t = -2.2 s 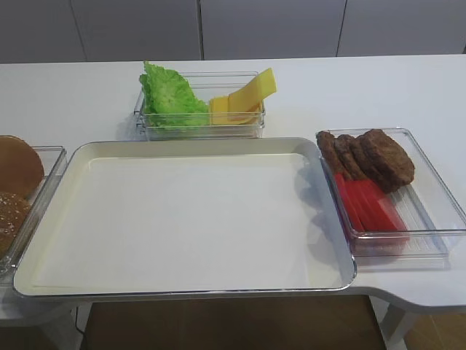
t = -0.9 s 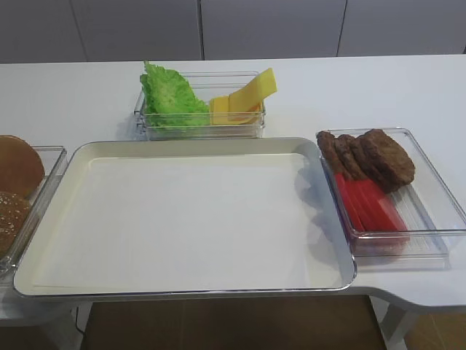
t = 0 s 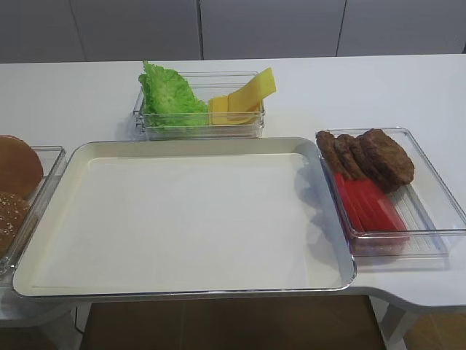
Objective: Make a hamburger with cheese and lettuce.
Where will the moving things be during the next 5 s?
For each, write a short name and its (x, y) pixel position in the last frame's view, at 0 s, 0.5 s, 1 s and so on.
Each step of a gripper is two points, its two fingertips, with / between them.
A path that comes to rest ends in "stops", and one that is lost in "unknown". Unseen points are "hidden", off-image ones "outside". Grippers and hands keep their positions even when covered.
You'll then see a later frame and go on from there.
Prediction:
bottom bun half: (15, 168) (15, 168) (15, 168) (15, 168) (15, 168) (15, 168) (14, 168) (13, 168) (11, 168) (7, 155) (4, 124)

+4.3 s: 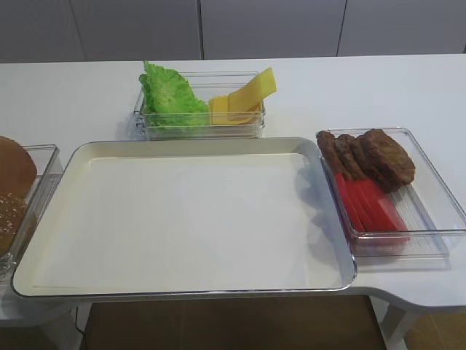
bottom bun half: (8, 168) (5, 137) (3, 106) (0, 75) (73, 105) (149, 139) (186, 161) (189, 180) (181, 169) (184, 167) (177, 176)
robot's left gripper: outside outside outside outside (87, 48)/(97, 56) (194, 116)/(201, 125) (206, 142)/(212, 150) (206, 160)/(213, 168) (197, 151)/(204, 159) (201, 148)/(208, 156) (174, 179)/(180, 187)

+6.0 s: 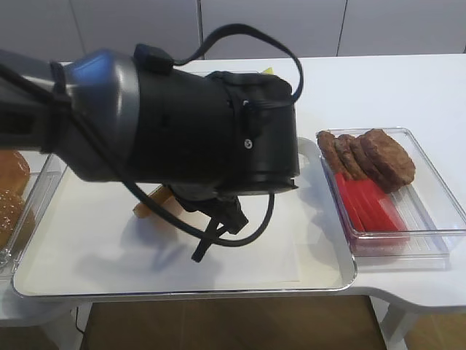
bottom bun half: (162, 195) (162, 196) (162, 197) (162, 199) (163, 201) (166, 203) (174, 207) stops
robot's left gripper: (178, 182)/(184, 189) (178, 182)/(184, 189) (178, 182)/(184, 189) (176, 182)/(187, 194) (172, 181)/(190, 199) (173, 183)/(193, 202) (187, 185)/(208, 202) (191, 185)/(214, 202) (216, 150)/(240, 169) (149, 137)/(174, 148) (31, 70)/(61, 73)

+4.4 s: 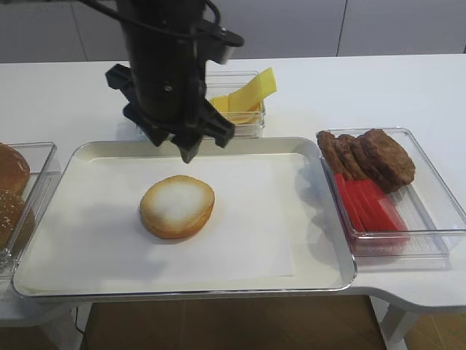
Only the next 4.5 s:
robot's left gripper: (165, 145)/(190, 159) (60, 83)/(89, 87) outside outside outside outside outside outside outside outside

